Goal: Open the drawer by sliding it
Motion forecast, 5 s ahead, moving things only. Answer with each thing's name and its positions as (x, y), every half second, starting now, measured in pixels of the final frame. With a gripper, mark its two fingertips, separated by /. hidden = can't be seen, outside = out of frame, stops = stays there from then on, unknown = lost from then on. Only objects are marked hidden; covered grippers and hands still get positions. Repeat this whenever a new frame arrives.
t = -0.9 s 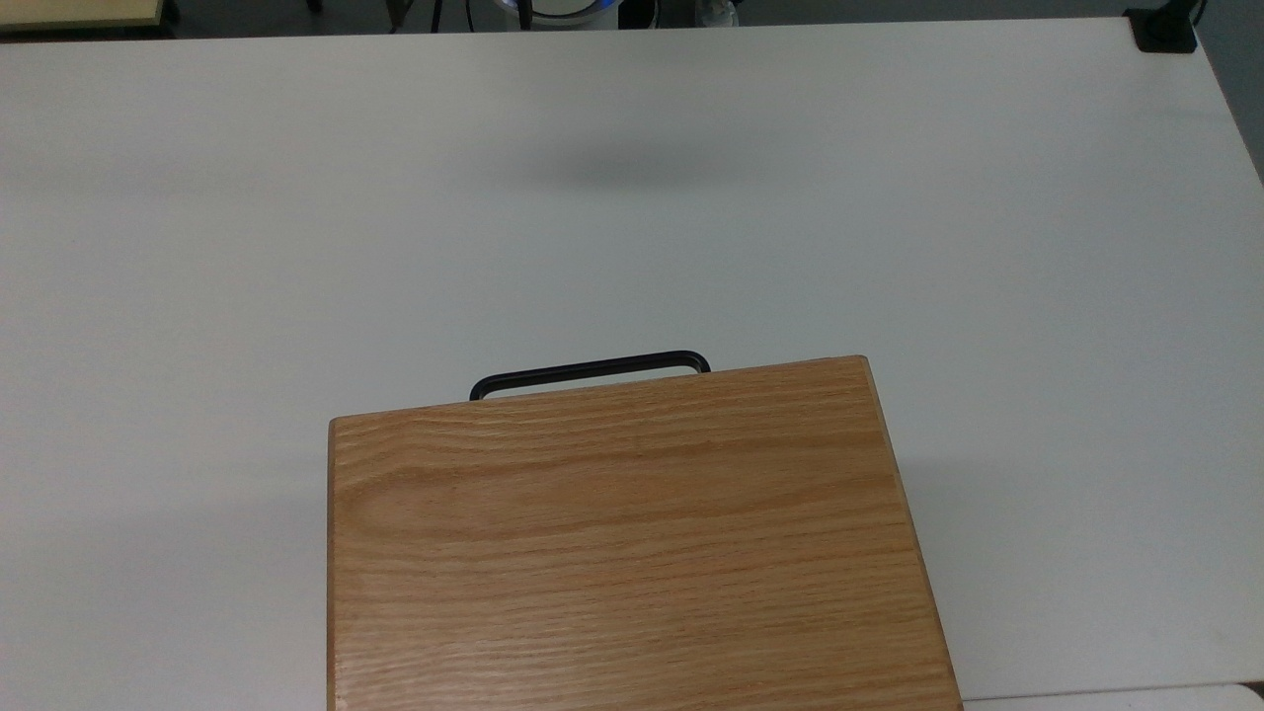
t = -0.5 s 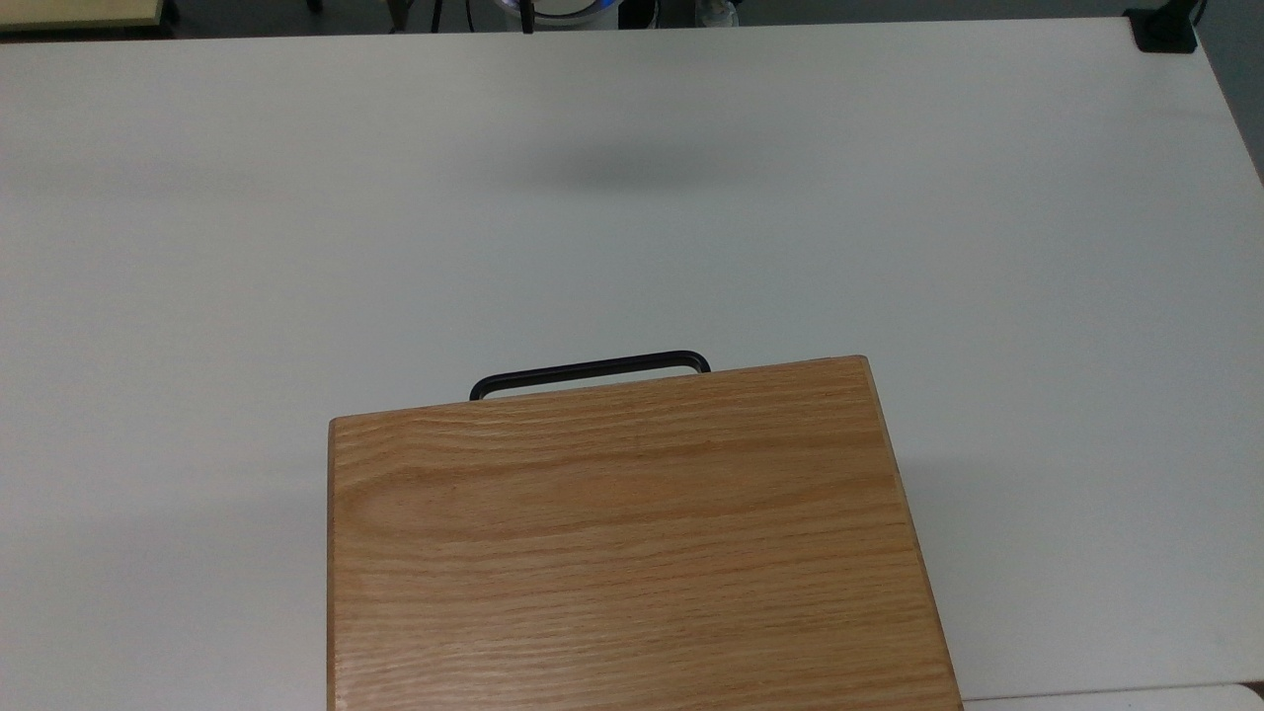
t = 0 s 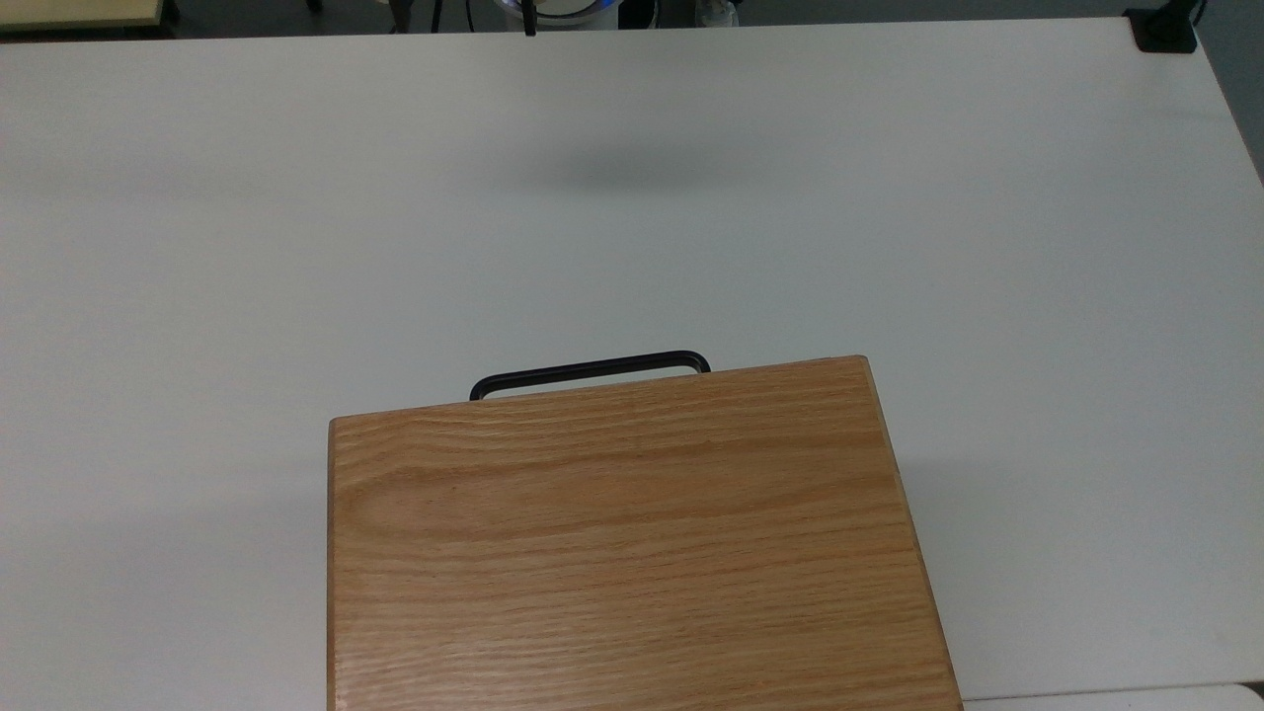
wooden drawer with black handle: (618, 551) (618, 551) (618, 551) (618, 551) (618, 551) (618, 551) (618, 551) (618, 551) (617, 540) (612, 501) (602, 418)
gripper: (414, 30)/(529, 31) (411, 38)/(526, 32) (370, 91)/(488, 92) (445, 165)/(521, 213) (526, 268)/(549, 298) (524, 318)/(536, 348) (506, 351)/(513, 382) (528, 376)/(536, 407) (535, 387)/(538, 399) (534, 360)/(537, 371) (530, 275)/(535, 286)

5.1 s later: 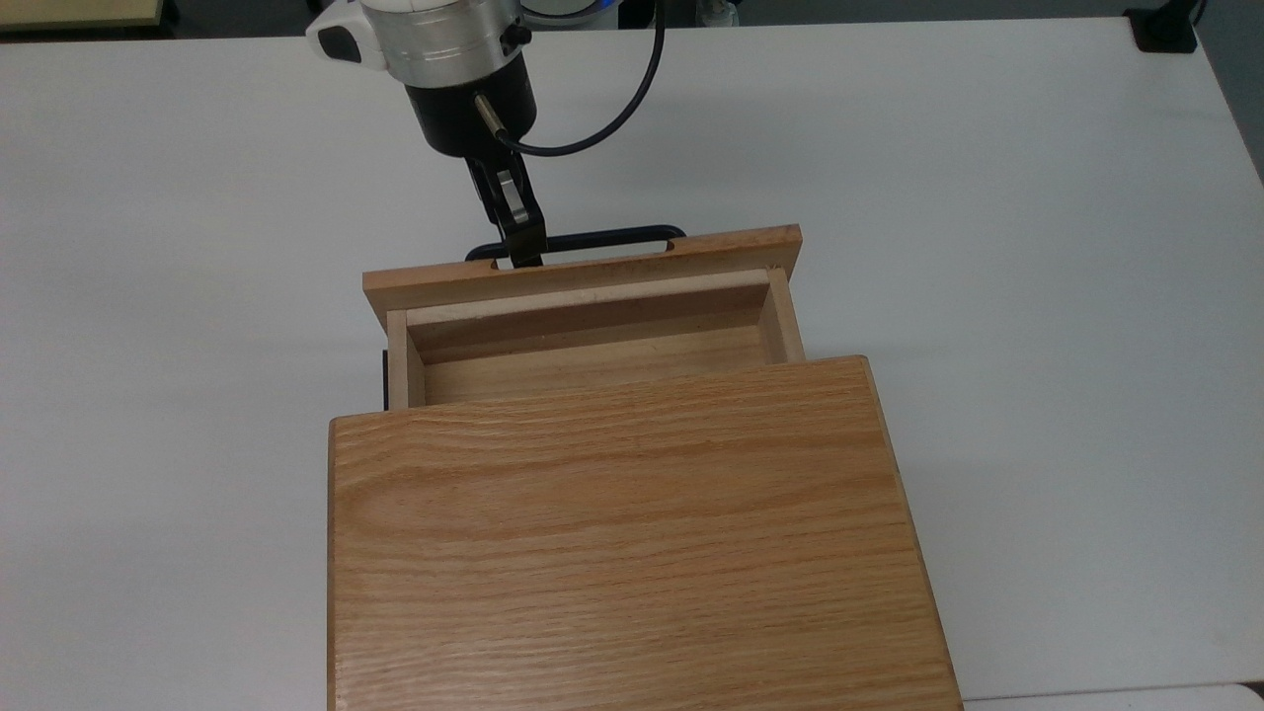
wooden drawer with black handle: (600, 401) (591, 353) (589, 331) (585, 296) (583, 263) stops
gripper: (529, 264)/(534, 276) (523, 223)/(529, 234) (522, 201)/(529, 213) (520, 169)/(527, 181) (518, 133)/(528, 148) (501, 94)/(538, 150) (496, 84)/(540, 149) (495, 77)/(541, 141) (505, 62)/(555, 124) (498, 18)/(570, 65) outside

